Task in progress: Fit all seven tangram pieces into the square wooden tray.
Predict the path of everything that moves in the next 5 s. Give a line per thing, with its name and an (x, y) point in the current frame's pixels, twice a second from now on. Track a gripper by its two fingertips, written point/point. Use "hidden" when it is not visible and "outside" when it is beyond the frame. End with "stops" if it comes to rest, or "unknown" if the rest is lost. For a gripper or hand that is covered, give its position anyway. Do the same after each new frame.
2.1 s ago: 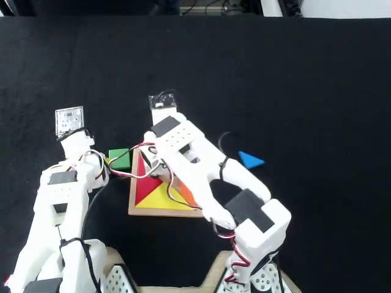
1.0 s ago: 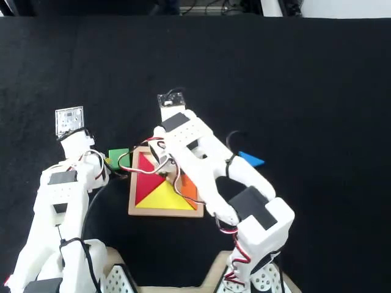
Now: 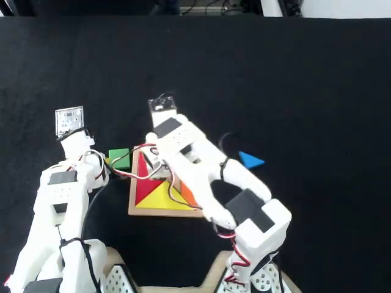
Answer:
right gripper: (169, 179)/(175, 177) (167, 179)/(173, 176) (172, 160)/(178, 158) (180, 160)/(186, 158) (187, 162)/(193, 160) (189, 162)/(195, 160) (184, 163)/(190, 161) (184, 164)/(190, 162) (192, 158)/(198, 156) (178, 154)/(185, 153) (169, 167)/(175, 165)

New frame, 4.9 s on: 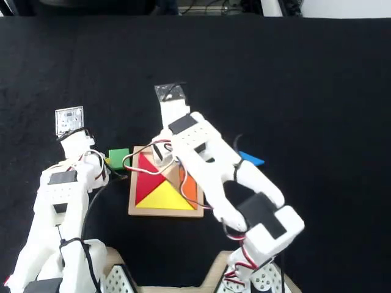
left gripper: (108, 161)/(103, 160) (108, 161)/(103, 160) (108, 161)/(103, 160) (108, 161)/(103, 160) (108, 161)/(103, 160) (110, 161)/(104, 159) (105, 162)/(99, 158) (103, 173)/(98, 165) (108, 183)/(102, 166) (105, 179)/(101, 155) (120, 181)/(118, 151)
right gripper: (169, 165)/(175, 163) (170, 173)/(177, 171) (169, 168)/(175, 165) (216, 146)/(224, 145) (246, 162)/(253, 162) (253, 169)/(260, 169) (254, 171)/(261, 171) (253, 172)/(259, 172) (252, 172)/(258, 172) stops

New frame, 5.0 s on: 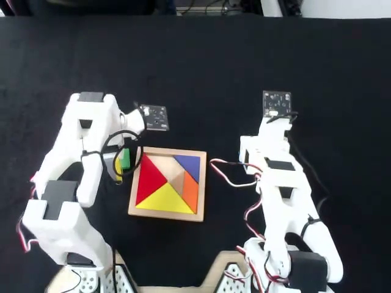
green square: (119, 159) (120, 159) (120, 159) (121, 159) (121, 158) (121, 158) (123, 150) hidden hidden hidden hidden
left gripper: (120, 181)/(118, 151) (121, 177)/(119, 150) (122, 174)/(120, 149) (122, 173)/(120, 150) (122, 172)/(120, 150) (123, 171)/(120, 150) (123, 162)/(121, 142) (135, 161)/(130, 142) (153, 167)/(145, 150) (172, 173)/(159, 157) (172, 170)/(160, 155)

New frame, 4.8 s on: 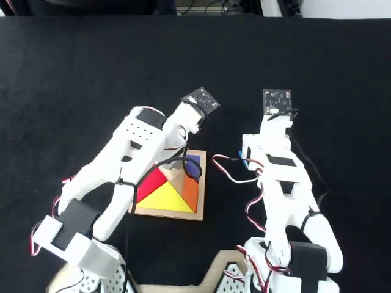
green square: hidden hidden (167, 166) (167, 165) (168, 167) (170, 168) (170, 168) (170, 168) (171, 168) (173, 169) (171, 173)
left gripper: (173, 168)/(160, 153) (172, 173)/(159, 157) (173, 175)/(161, 159) (173, 174)/(161, 158) (178, 177)/(161, 158) (181, 172)/(164, 155) (173, 152)/(163, 144) (165, 148)/(159, 143) (165, 156)/(159, 151) (166, 161)/(160, 155) (161, 166)/(158, 159)

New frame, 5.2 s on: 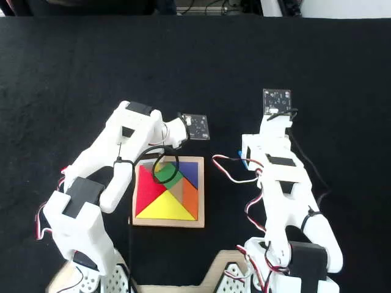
purple triangle: (189, 171) (188, 168) (182, 144) (182, 146) (186, 150) (187, 151) (187, 151) (187, 152) stops
green square: (169, 176) (169, 173) (163, 151) (163, 153) (167, 156) (168, 157) stops
square wooden tray: (167, 192) (167, 188) (166, 166) (165, 168) (167, 171) stops
left gripper: (158, 169)/(157, 161) (156, 164)/(156, 157) (151, 145)/(150, 138) (152, 146)/(151, 139) (156, 150)/(155, 142) (160, 150)/(158, 142) (159, 150)/(158, 142) (158, 152)/(156, 145) (159, 152)/(157, 145) (149, 148)/(146, 141) (132, 141)/(128, 134)

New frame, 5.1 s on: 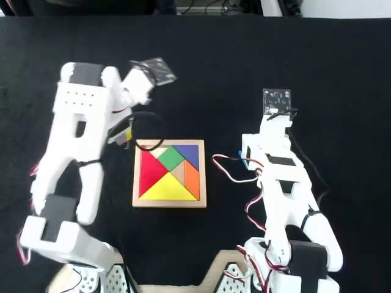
left gripper: (128, 140)/(125, 133) (123, 157)/(117, 154) (121, 162)/(115, 161) (125, 161)/(119, 160) stops
right gripper: (251, 169)/(257, 169) (251, 169)/(257, 169) (251, 170)/(257, 170) (254, 161)/(261, 160) (256, 157)/(264, 149) (251, 166)/(259, 152) (248, 166)/(256, 151) (246, 166)/(252, 150) (246, 165)/(252, 151) (249, 164)/(255, 152) (250, 165)/(255, 152)

